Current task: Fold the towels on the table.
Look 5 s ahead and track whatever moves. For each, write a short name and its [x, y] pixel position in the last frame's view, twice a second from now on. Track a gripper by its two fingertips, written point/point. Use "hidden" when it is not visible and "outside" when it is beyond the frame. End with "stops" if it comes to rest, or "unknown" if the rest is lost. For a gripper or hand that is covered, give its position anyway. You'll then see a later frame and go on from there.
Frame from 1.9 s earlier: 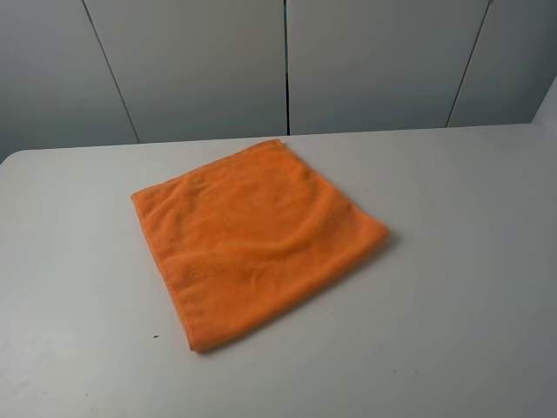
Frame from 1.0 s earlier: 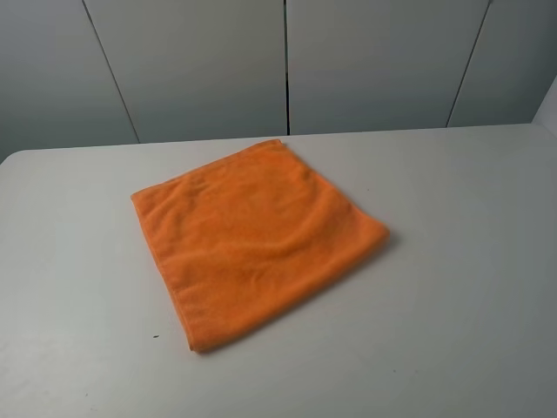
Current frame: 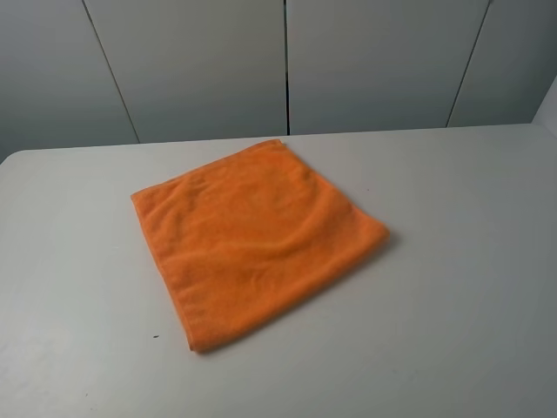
left gripper: outside outside outside [34, 224]/[0, 187] [60, 245]/[24, 206] [104, 288]/[71, 242] [137, 334]/[111, 286] [176, 315]/[154, 276] [211, 331]/[182, 293] [229, 340]/[192, 304] [236, 343]/[200, 311]
right gripper: outside outside outside [472, 226]/[528, 163] [459, 234]/[489, 168] [426, 251]/[426, 181] [410, 270]/[392, 205] [404, 263]/[378, 207] [405, 258]/[375, 207] [396, 264]/[366, 213] [391, 269]/[361, 217]

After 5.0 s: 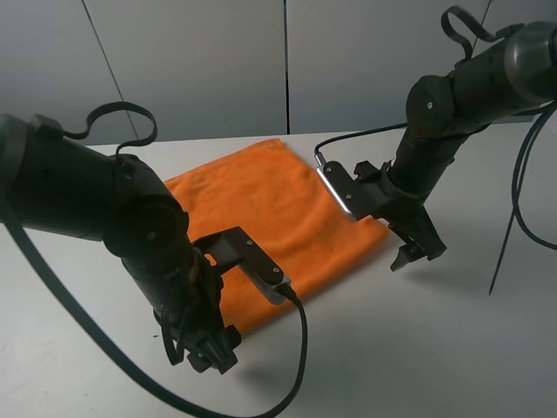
orange towel: [251, 243] [251, 243] [251, 243] [253, 241] [255, 243] [255, 239] [250, 235] [247, 246] [237, 241] [231, 235] [226, 223]
left gripper: [237, 343]/[200, 312] [237, 339]/[200, 310] [232, 348]/[201, 321] [213, 334]/[203, 326] [206, 332]/[201, 327] [182, 323]/[177, 318] [152, 304]/[150, 298] [125, 310]/[124, 303] [108, 289]/[106, 281] [103, 265]/[102, 257] [106, 231]/[104, 224]
right gripper: [391, 269]/[360, 218] [390, 276]/[360, 224] [387, 272]/[360, 227] [375, 254]/[366, 240] [373, 256]/[369, 248] [369, 258]/[366, 250] [357, 270]/[353, 263] [342, 289]/[336, 283] [327, 267]/[322, 261] [318, 237]/[313, 231] [314, 195]/[309, 189]

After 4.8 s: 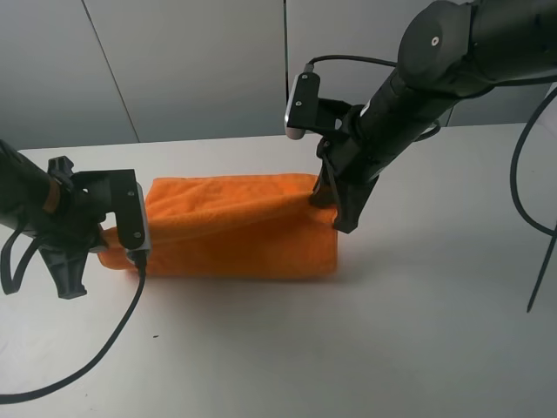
orange towel: [228, 228] [223, 215] [220, 206] [221, 206] [222, 208] stops
left gripper: [106, 247]/[104, 240] [105, 207]/[103, 200] [107, 183]/[106, 176] [117, 187]/[115, 180] [127, 191]/[126, 185] [137, 196]/[136, 190] [136, 192]/[134, 186] [135, 188]/[132, 182] [137, 191]/[134, 185] [139, 197]/[136, 192] [144, 204]/[141, 200]
right gripper: [315, 205]/[311, 199] [311, 181]/[307, 175] [309, 165]/[305, 159] [308, 169]/[305, 163] [307, 180]/[303, 175] [305, 191]/[302, 185] [304, 186]/[296, 178] [303, 181]/[290, 170] [315, 181]/[307, 172] [310, 179]/[341, 166] [305, 176]/[357, 163]

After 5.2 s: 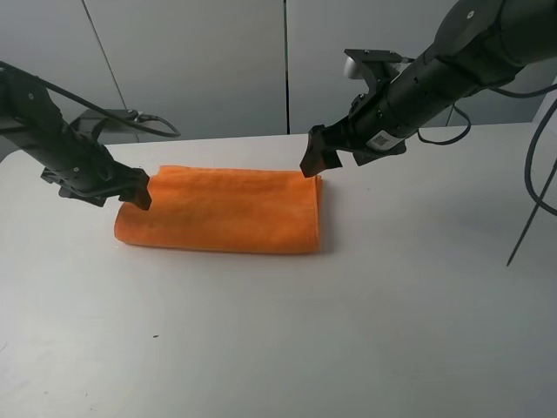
orange towel: [223, 211] [223, 211] [237, 213] [242, 216] [247, 218] [247, 218] [246, 219] [236, 217] [242, 226] [243, 230] [230, 232]
left gripper: [148, 208]/[145, 205] [152, 218]/[149, 216] [166, 230]/[163, 227] [171, 235]/[168, 232] [176, 240]/[172, 238] [176, 240]/[172, 238] [176, 240]/[172, 238] [176, 241]/[172, 239] [180, 251]/[176, 248] [183, 257]/[179, 254] [183, 257]/[179, 254]
right gripper: [305, 176]/[356, 164] [303, 182]/[355, 170] [306, 189]/[359, 182] [310, 190]/[361, 186] [314, 191]/[364, 191] [307, 207]/[355, 214] [274, 203]/[326, 212] [283, 202]/[295, 198] [298, 213]/[307, 208] [296, 209]/[305, 204] [257, 212]/[267, 209]

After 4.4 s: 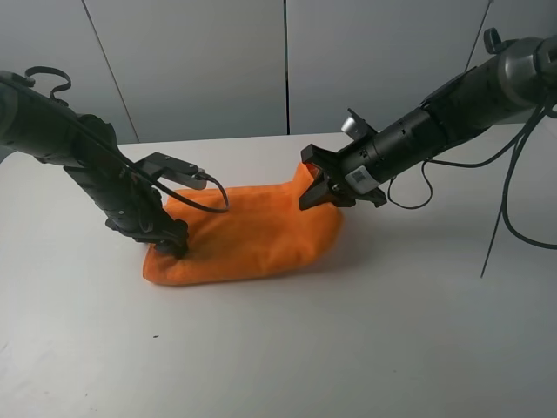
orange towel: [245, 230] [232, 231] [218, 233] [212, 233] [211, 233] stops
left gripper: [183, 257]/[179, 254] [183, 257]/[179, 254] [183, 257]/[179, 254] [174, 251]/[171, 249] [155, 239]/[152, 236] [136, 226]/[133, 223] [123, 235]/[120, 232] [123, 251]/[119, 248] [128, 252]/[124, 249] [135, 250]/[132, 248] [121, 181]/[118, 178]
right gripper: [300, 208]/[310, 204] [261, 212]/[271, 208] [223, 215]/[233, 212] [207, 220]/[218, 217] [208, 223]/[218, 220] [209, 225]/[218, 223] [209, 226]/[218, 224] [209, 226]/[218, 224] [209, 226]/[218, 224] [205, 233]/[215, 230] [178, 213]/[209, 233]

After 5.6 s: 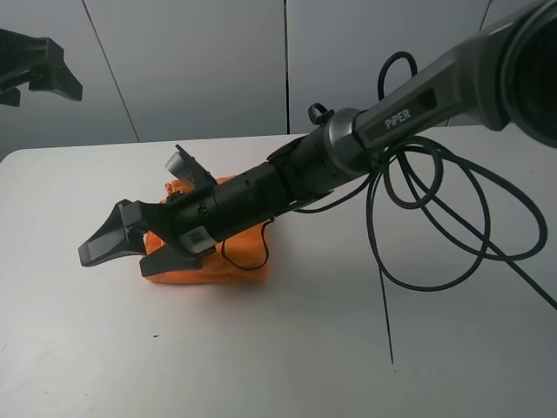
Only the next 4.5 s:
left gripper: [81, 99]/[78, 96] [53, 104]/[51, 100] [16, 97]/[15, 92] outside outside outside outside outside outside outside
right gripper: [81, 259]/[142, 271] [152, 201]/[210, 212] [295, 135]/[340, 151] [424, 105]/[495, 126] outside outside outside outside outside outside

